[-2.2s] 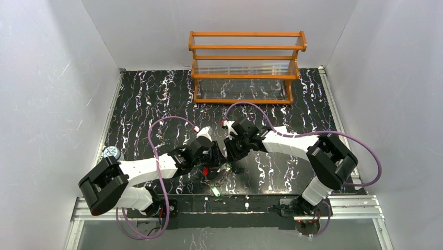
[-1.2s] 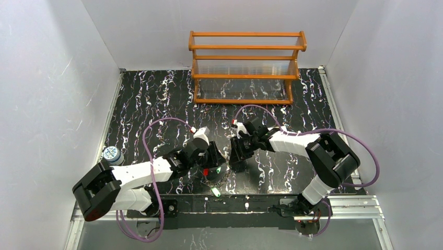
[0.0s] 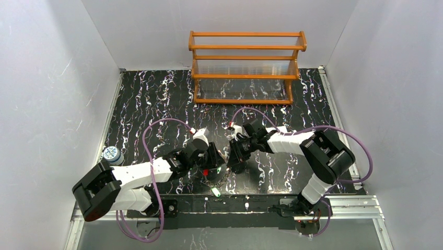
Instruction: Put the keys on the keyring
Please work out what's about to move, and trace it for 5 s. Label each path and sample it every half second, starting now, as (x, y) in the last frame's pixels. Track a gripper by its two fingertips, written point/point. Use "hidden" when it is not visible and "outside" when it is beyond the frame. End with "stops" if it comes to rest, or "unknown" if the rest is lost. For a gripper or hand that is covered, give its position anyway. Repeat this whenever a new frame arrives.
large keyring with red grip and tagged keys: (215, 174) (216, 175) (219, 168) (220, 155) (222, 154) (224, 155) (224, 158) stops
robot's left gripper: (220, 161)/(224, 160) (219, 161)/(224, 160) (217, 149)/(221, 150) (219, 148)/(222, 151) (217, 149)/(221, 152) (216, 152)/(219, 155) (216, 157)/(219, 161) (219, 158)/(222, 164) (219, 155)/(223, 163) (222, 152)/(226, 158) (214, 146)/(217, 149)
robot's right gripper: (227, 166)/(229, 165) (228, 165)/(228, 165) (225, 155)/(225, 155) (226, 144)/(226, 144) (232, 144)/(232, 144) (223, 159)/(223, 159) (225, 149)/(225, 149) stops

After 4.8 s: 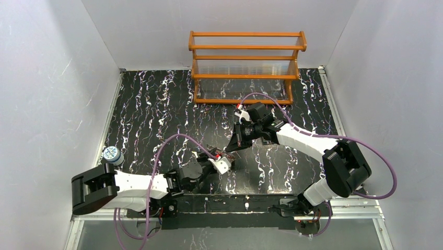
large keyring with red grip and tagged keys: (223, 159) (224, 159) (227, 151) (228, 147) (225, 149) (222, 152) (220, 155) stops
robot's left gripper: (218, 148)/(221, 152) (212, 147)/(216, 151) (218, 150)/(222, 155) (213, 150)/(218, 156) (214, 152)/(218, 157) (214, 154)/(218, 159) (213, 160)/(217, 166) (213, 163)/(217, 170) (219, 164)/(221, 169) (220, 160)/(223, 164) (218, 158)/(218, 159)
robot's right gripper: (226, 151)/(226, 151) (226, 151)/(226, 151) (230, 144)/(230, 144) (234, 135)/(234, 135) (245, 121)/(245, 121) (229, 156)/(229, 156) (224, 161)/(224, 161) (221, 160)/(221, 160) stops

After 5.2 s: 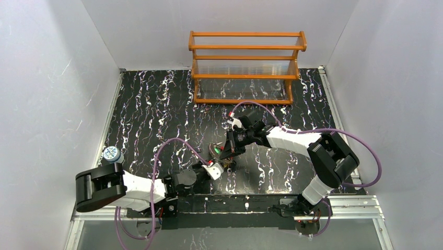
robot's left gripper: (214, 158)/(214, 158) (210, 156)/(212, 158) (214, 160)/(216, 164) (220, 159)/(222, 163) (222, 158)/(224, 161) (222, 158)/(222, 158) (212, 158)/(212, 158) (213, 162)/(217, 165) (216, 165)/(219, 168) (214, 160)/(218, 163) (218, 159)/(221, 163)
robot's right gripper: (220, 158)/(220, 158) (220, 157)/(220, 157) (221, 157)/(221, 157) (221, 158)/(221, 158) (221, 158)/(222, 158) (219, 156)/(223, 158) (220, 155)/(226, 156) (229, 161)/(236, 161) (228, 156)/(234, 152) (227, 164)/(230, 159) (225, 167)/(227, 163)

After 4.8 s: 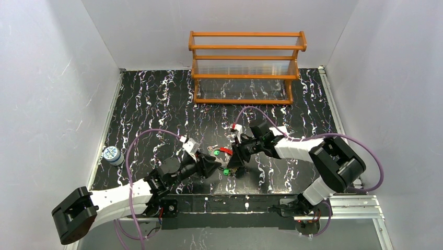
large keyring with red grip and tagged keys: (224, 159) (224, 159) (223, 159) (225, 164) (226, 169) (226, 173) (225, 173) (224, 172) (220, 171) (214, 171) (211, 169)
robot's left gripper: (217, 159)/(221, 162) (218, 159)/(221, 163) (218, 159)/(221, 163) (218, 163)/(221, 168) (218, 163)/(220, 168) (223, 164)/(224, 167) (224, 165)/(224, 166) (224, 165)/(224, 165) (217, 163)/(217, 163) (212, 163)/(212, 163) (209, 162)/(209, 162)
robot's right gripper: (227, 167)/(229, 162) (225, 167)/(227, 163) (224, 165)/(224, 165) (224, 159)/(224, 159) (225, 163)/(225, 163) (224, 166)/(224, 166) (224, 165)/(224, 165) (224, 166)/(224, 161) (223, 155)/(228, 136) (222, 156)/(226, 138) (223, 164)/(223, 145)

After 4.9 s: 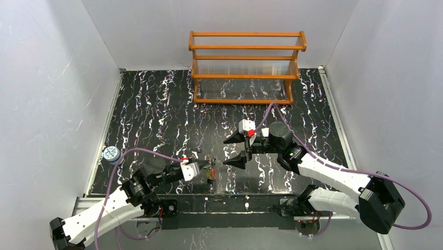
large keyring with red grip and tagged keys: (211, 169) (211, 169) (203, 167) (197, 170) stops
black-headed key: (197, 152) (197, 152) (197, 152) (197, 152) (197, 152) hidden hidden hidden hidden hidden (217, 146)
robot's left gripper: (210, 162)/(210, 162) (209, 162)/(209, 162) (203, 157)/(203, 157) (193, 159)/(193, 159) (194, 164)/(194, 164) stops
robot's right gripper: (223, 163)/(223, 143) (222, 165)/(221, 148) (213, 153)/(217, 138) (197, 129)/(204, 124) (188, 152)/(195, 147) (187, 153)/(194, 147) (187, 153)/(192, 148) (193, 148)/(194, 147) (217, 145)/(218, 145) (222, 149)/(228, 147) (220, 148)/(224, 148)

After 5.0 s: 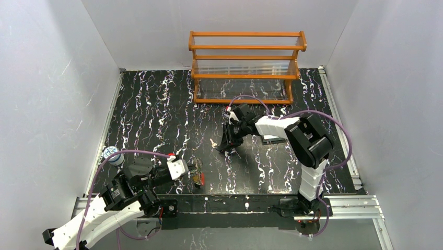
black-headed key: (217, 146) (216, 145) (215, 144) (215, 144) (215, 144) (214, 146) (212, 147) (211, 148) (210, 149) (209, 151) (213, 146)
robot's right gripper: (220, 149)/(223, 149) (216, 148)/(220, 148) (216, 140)/(221, 139) (212, 141)/(219, 139) (212, 141)/(217, 139) (213, 144)/(215, 143) (214, 145)/(214, 145) (210, 144)/(215, 142) (209, 145)/(214, 142) (212, 150)/(212, 149) (212, 146)/(212, 146)

